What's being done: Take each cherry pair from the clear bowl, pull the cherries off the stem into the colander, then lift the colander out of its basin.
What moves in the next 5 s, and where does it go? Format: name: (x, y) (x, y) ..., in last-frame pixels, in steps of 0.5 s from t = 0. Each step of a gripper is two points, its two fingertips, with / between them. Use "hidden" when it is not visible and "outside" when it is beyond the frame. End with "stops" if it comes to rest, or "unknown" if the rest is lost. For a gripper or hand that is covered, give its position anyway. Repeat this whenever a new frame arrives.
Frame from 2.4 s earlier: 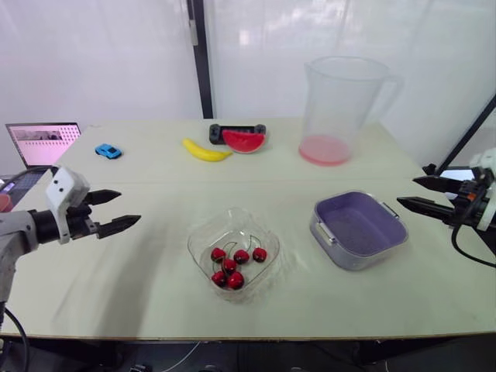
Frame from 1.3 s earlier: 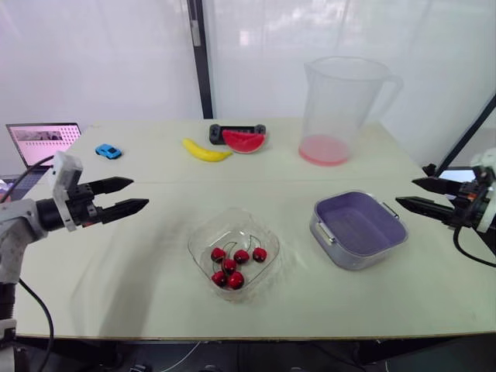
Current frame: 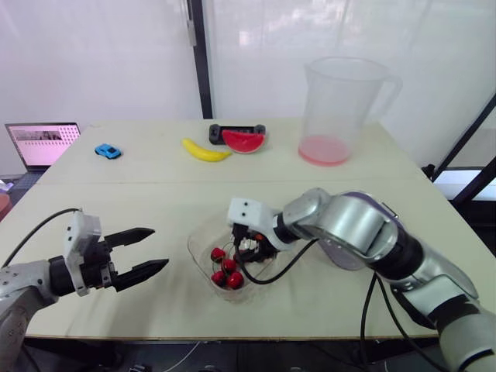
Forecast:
red cherry: hidden hidden hidden hidden hidden (243, 250) (244, 251) (245, 251) (246, 251) (241, 222) (230, 178)
red cherry: (241, 257) (241, 256) (241, 257) (239, 257) (234, 256) (229, 260) (230, 260) (230, 260) (233, 263) (230, 237) (215, 190)
green forked cherry stem: hidden hidden hidden hidden hidden (233, 245) (233, 245) (234, 244) (234, 246) (230, 219) (220, 170)
green forked cherry stem: (220, 266) (220, 266) (219, 266) (219, 265) (220, 266) (224, 269) (225, 269) (227, 270) stops
left gripper: (155, 231)/(169, 260) (155, 232)/(170, 261) (157, 233)/(173, 262) (159, 232)/(174, 260) (160, 229)/(176, 257) (164, 226)/(179, 255) (165, 227)/(181, 255) (167, 227)/(182, 256) (168, 226)/(183, 254) (162, 201)/(180, 224) (167, 152)/(188, 168)
right gripper: (246, 245)/(239, 259) (247, 248)/(239, 262) (247, 251)/(238, 265) (244, 252)/(235, 266) (239, 249)/(229, 264) (238, 245)/(223, 266) (240, 246)/(229, 262) (243, 247)/(236, 259) (245, 247)/(241, 256) (242, 216)/(237, 226) (230, 171)/(224, 182)

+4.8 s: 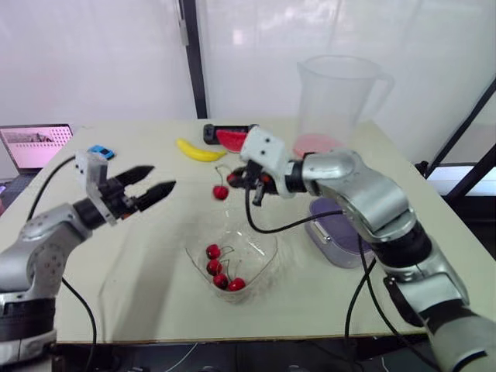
red cherry: (233, 179) (224, 177) (226, 181) (227, 179) (228, 178) (227, 178) (229, 178) (233, 179) (239, 194) (242, 196) (245, 205)
red cherry: (221, 192) (207, 188) (208, 189) (210, 188) (211, 187) (211, 187) (213, 188) (216, 187) (219, 198) (221, 202) (223, 203)
green forked cherry stem: (223, 172) (216, 167) (219, 168) (221, 167) (223, 167) (222, 167) (224, 167) (227, 167) (234, 178) (237, 180) (238, 184)
left gripper: (154, 167)/(176, 182) (185, 131)/(206, 146) (206, 140)/(225, 158) (217, 145)/(228, 155) (224, 149)/(228, 153) (223, 153)/(230, 159) (226, 156)/(229, 157) (229, 155)/(231, 157) (238, 165)/(240, 169) (241, 168)/(243, 172) (242, 170)/(245, 173)
right gripper: (234, 172)/(229, 183) (224, 170)/(218, 181) (226, 174)/(220, 184) (227, 172)/(221, 182) (228, 171)/(222, 181) (228, 171)/(222, 182) (231, 171)/(223, 183) (247, 167)/(234, 185) (252, 177)/(245, 190) (237, 187)/(228, 202) (240, 198)/(232, 210)

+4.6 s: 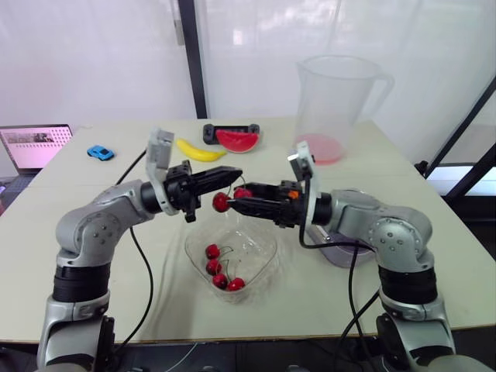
red cherry: (243, 196) (246, 207) (257, 218) (319, 211) (354, 215) (351, 229) (356, 231) hidden hidden hidden hidden
red cherry: (222, 202) (223, 203) (224, 202) (217, 205) (211, 212) (209, 217) (209, 210) (212, 205) (222, 201) (225, 200) (231, 219)
green forked cherry stem: (237, 181) (238, 184) (238, 186) (230, 189) (225, 196) (225, 202) (224, 195) (226, 188) (237, 185) (243, 186) (243, 188)
left gripper: (241, 169)/(243, 172) (243, 170)/(245, 173) (243, 170)/(245, 173) (235, 173)/(237, 176) (230, 182)/(233, 185) (230, 188)/(232, 191) (229, 180)/(231, 183) (232, 173)/(233, 175) (242, 168)/(245, 171) (249, 169)/(250, 172) (252, 170)/(254, 173)
right gripper: (236, 188)/(226, 202) (241, 201)/(234, 212) (252, 212)/(246, 222) (317, 205)/(309, 217) (353, 203)/(347, 221) (347, 204)/(345, 229) (336, 169)/(336, 198) (285, 184)/(281, 213) (236, 187)/(225, 211) (223, 192)/(213, 205) (227, 212)/(218, 223)

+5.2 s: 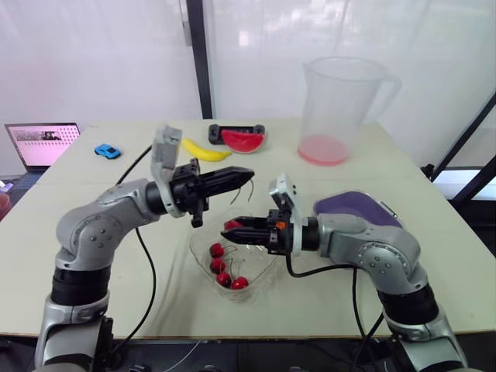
red cherry: hidden (360, 233) (358, 233) (357, 232) (356, 232) (356, 231) (354, 229) (353, 227) (351, 227) hidden (350, 228)
red cherry: (233, 228) (297, 205) (365, 213) (356, 217) (348, 221) (341, 223) (341, 221) (342, 218) (341, 215) hidden hidden
green forked cherry stem: (243, 189) (235, 193) (226, 207) (201, 216) (176, 226) (153, 237) (132, 257) (112, 277) stops
left gripper: (253, 171)/(255, 174) (243, 175)/(246, 177) (234, 190)/(236, 192) (209, 199)/(210, 201) (184, 208)/(185, 210) (158, 218)/(161, 221) (128, 232)/(140, 235) (98, 246)/(119, 249) (166, 191)/(173, 222) (177, 211)/(181, 248) (164, 219)/(170, 254)
right gripper: (229, 221)/(220, 233) (291, 198)/(284, 212) (362, 205)/(356, 221) (361, 190)/(364, 210) (361, 175)/(373, 199) (358, 165)/(377, 193) (344, 175)/(365, 205) (330, 184)/(353, 218) (321, 193)/(330, 225) (269, 205)/(266, 242) (243, 238)/(237, 270)

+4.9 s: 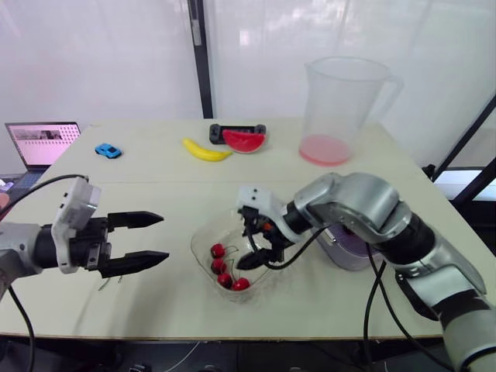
red cherry: (350, 228) hidden hidden hidden hidden (342, 224) stops
red cherry: (241, 284) (236, 288) (241, 288) (243, 267) (245, 214) (250, 178) (260, 203) (262, 199) (263, 200) (261, 199) (260, 198)
red cherry: (225, 281) (220, 283) (222, 287) (227, 280) (227, 221) (229, 181) (242, 210) (246, 203) (244, 205) (242, 205) (240, 206)
green forked cherry stem: (233, 268) (229, 270) (231, 273) (234, 261) (233, 203) (234, 165) (242, 194) (245, 188) (246, 191) (243, 192) (239, 194)
red cherry pair with stem: (221, 258) (215, 260) stops
clear plastic bowl: (236, 253) (231, 257) (228, 260) (231, 259) stops
left gripper: (164, 219)/(170, 254) (164, 220)/(171, 255) (169, 222)/(177, 257) (167, 220)/(175, 255) (169, 190)/(180, 219) (179, 165)/(192, 190) (217, 166)/(229, 190) (244, 172)/(257, 193) (252, 178)/(257, 187) (252, 180)/(256, 186) (253, 183)/(255, 186)
right gripper: (243, 235)/(237, 267) (243, 253)/(237, 282) (239, 270)/(237, 290) (241, 262)/(238, 275) (241, 208)/(237, 222) (245, 172)/(239, 186) (259, 197)/(252, 210) (261, 193)/(255, 203) (263, 192)/(257, 205) (271, 186)/(264, 208) (278, 180)/(270, 210)

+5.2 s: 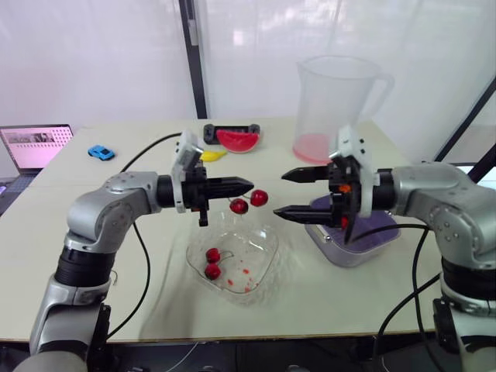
red cherry: (259, 198) (260, 198) (262, 198) (262, 200) (301, 193) (345, 191) (365, 220) (358, 227) (358, 224) hidden hidden
right gripper: (281, 177)/(273, 212) (269, 183)/(262, 210) (258, 189)/(251, 208) (259, 192)/(252, 208) (298, 186)/(291, 199) (342, 185)/(335, 197) (363, 211)/(358, 228) (360, 203)/(358, 231) (340, 175)/(337, 201) (250, 194)/(242, 223) (242, 199)/(232, 217)

